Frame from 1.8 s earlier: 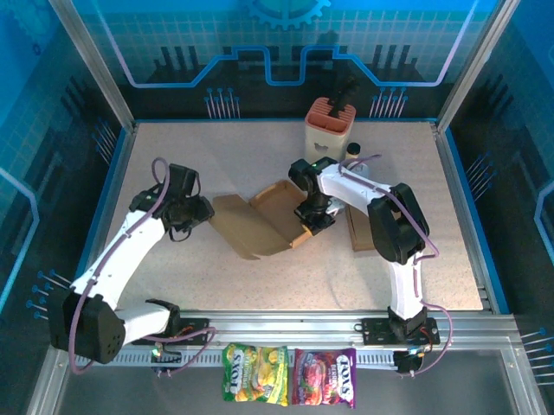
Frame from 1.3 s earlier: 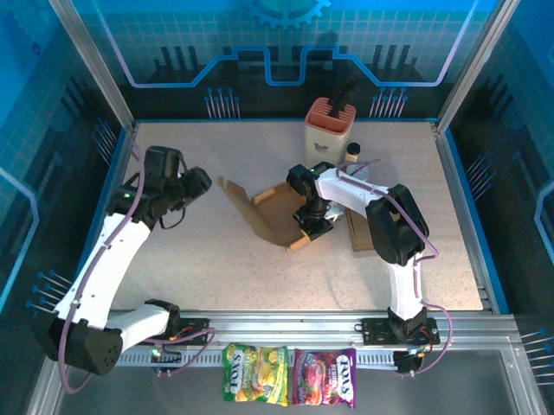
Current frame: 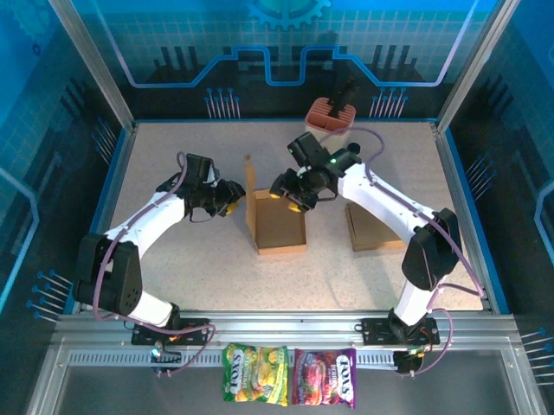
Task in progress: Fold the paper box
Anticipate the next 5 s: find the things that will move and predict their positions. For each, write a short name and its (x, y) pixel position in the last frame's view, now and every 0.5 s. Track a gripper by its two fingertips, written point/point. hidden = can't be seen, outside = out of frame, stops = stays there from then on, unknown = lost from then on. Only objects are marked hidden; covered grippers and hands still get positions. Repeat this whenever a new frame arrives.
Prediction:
brown cardboard box: (275, 218) (282, 218) (286, 218) (294, 211) (297, 213) (300, 212) (298, 210) (296, 208) (293, 216) (292, 217) (288, 212)
robot's left gripper: (238, 205)/(245, 197) (251, 195)/(258, 188) (252, 193)/(262, 186) (224, 192)/(236, 188) (245, 214)/(257, 218) (255, 208)/(264, 212) (259, 212)/(261, 213) (256, 211)/(256, 211) (247, 213)/(247, 213) stops
robot's right gripper: (275, 197)/(289, 206) (250, 174)/(267, 180) (267, 185)/(267, 186) (285, 169)/(286, 170) (286, 171)/(287, 171) (290, 174)/(291, 174) (289, 174)/(289, 174) (291, 158)/(305, 166) (329, 190)/(341, 183) (322, 184)/(327, 177) (321, 183)/(321, 183)

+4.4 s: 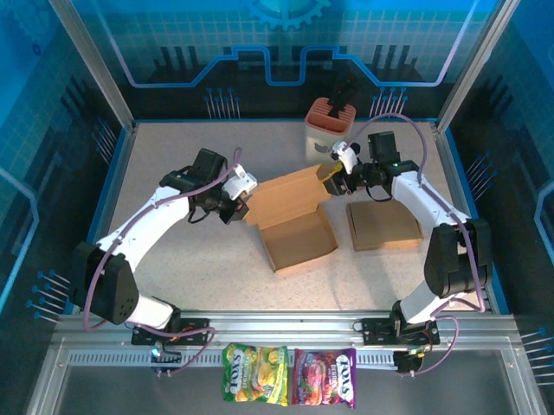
brown cardboard box: (292, 217) (290, 215) (273, 191) (265, 184) (265, 188) (264, 193) (262, 201) (259, 212) stops
robot's left gripper: (247, 212)/(247, 212) (247, 210)/(247, 210) (237, 188)/(237, 188) (233, 172)/(233, 172) (235, 175)/(235, 175) (233, 184)/(233, 184) (232, 188)/(233, 188) (236, 190)/(236, 190) stops
robot's right gripper: (322, 183)/(329, 174) (322, 184)/(322, 184) (305, 168)/(305, 167) (291, 149)/(291, 148) (293, 164)/(293, 164) (283, 174)/(291, 171) (274, 186)/(292, 180) (277, 215)/(299, 205) (289, 237)/(308, 220) (309, 169)/(322, 175) (292, 189)/(303, 204)

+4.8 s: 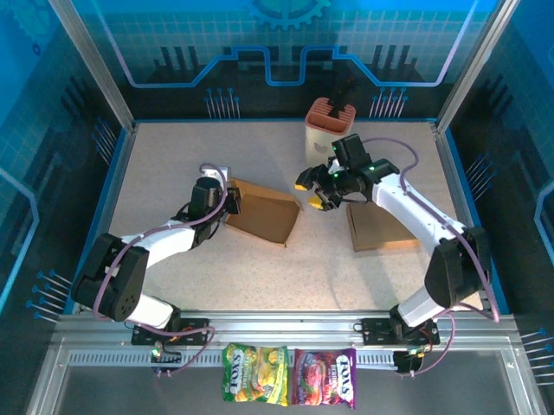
robot's left gripper: (237, 190)/(237, 190) (237, 190)/(237, 190) (237, 190)/(237, 190) (241, 199)/(242, 199) (238, 217)/(247, 213) (228, 237)/(239, 232) (220, 165)/(235, 157) (235, 198)/(248, 193) (234, 209)/(246, 205) (235, 220)/(244, 216) (236, 224)/(243, 221)
robot's right gripper: (298, 188)/(309, 201) (288, 191)/(299, 206) (286, 192)/(293, 204) (291, 200)/(298, 206) (297, 205)/(304, 209) (298, 206)/(306, 210) (299, 210)/(309, 214) (296, 209)/(310, 213) (297, 212)/(311, 216) (298, 214)/(307, 216) (299, 215)/(306, 217)

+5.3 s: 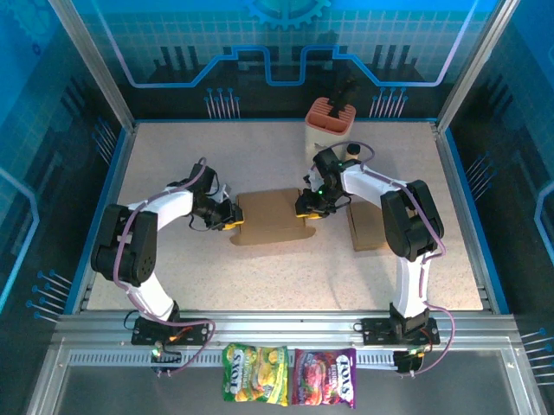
brown cardboard box: (272, 217) (272, 218) (270, 214) (268, 210) (268, 207) (269, 205) (273, 207) (278, 215) (280, 222) (285, 222) (289, 215)
robot's left gripper: (237, 225)/(243, 222) (239, 224)/(242, 223) (239, 223)/(239, 223) (237, 223)/(238, 222) (238, 222)/(238, 221) (234, 198)/(243, 197) (260, 210)/(270, 235) (259, 210)/(265, 238) (261, 214)/(265, 237) (269, 214)/(271, 233) (273, 208)/(276, 223)
robot's right gripper: (298, 216)/(307, 217) (299, 219)/(312, 221) (299, 212)/(315, 219) (288, 205)/(300, 213) (284, 197)/(290, 204) (285, 196)/(290, 204) (292, 198)/(296, 209) (295, 202)/(299, 214) (300, 215)/(304, 227) (306, 215)/(310, 232) (315, 204)/(318, 224)

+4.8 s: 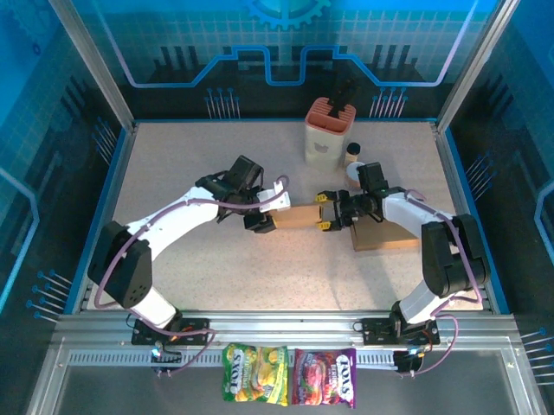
robot's right gripper: (315, 205)/(317, 224) (327, 193)/(330, 215) (322, 192)/(332, 210) (295, 200)/(305, 216) (293, 205)/(302, 218) (294, 207)/(299, 216) (317, 182)/(328, 188) (317, 183)/(327, 182) (308, 189)/(317, 187) (312, 194)/(317, 193) (316, 191)/(320, 189)

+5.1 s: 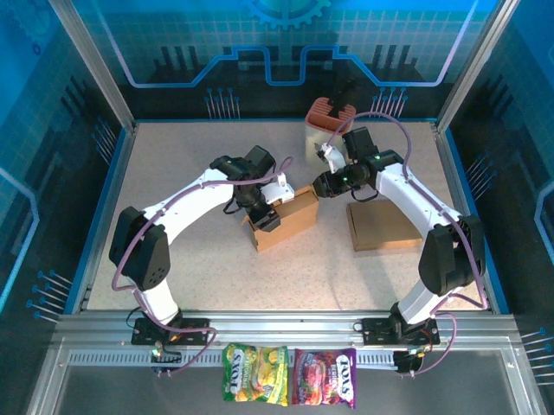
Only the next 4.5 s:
robot's left gripper: (268, 215)/(275, 227) (268, 215)/(275, 227) (268, 215)/(275, 226) (268, 213)/(275, 224) (268, 208)/(278, 221) (263, 190)/(279, 204) (233, 206)/(242, 208) (233, 220)/(245, 223) (235, 213)/(245, 217) (239, 213)/(243, 215)
robot's right gripper: (315, 190)/(320, 188) (315, 190)/(318, 189) (316, 190)/(317, 190) (320, 196)/(320, 196) (319, 200)/(320, 200) stops

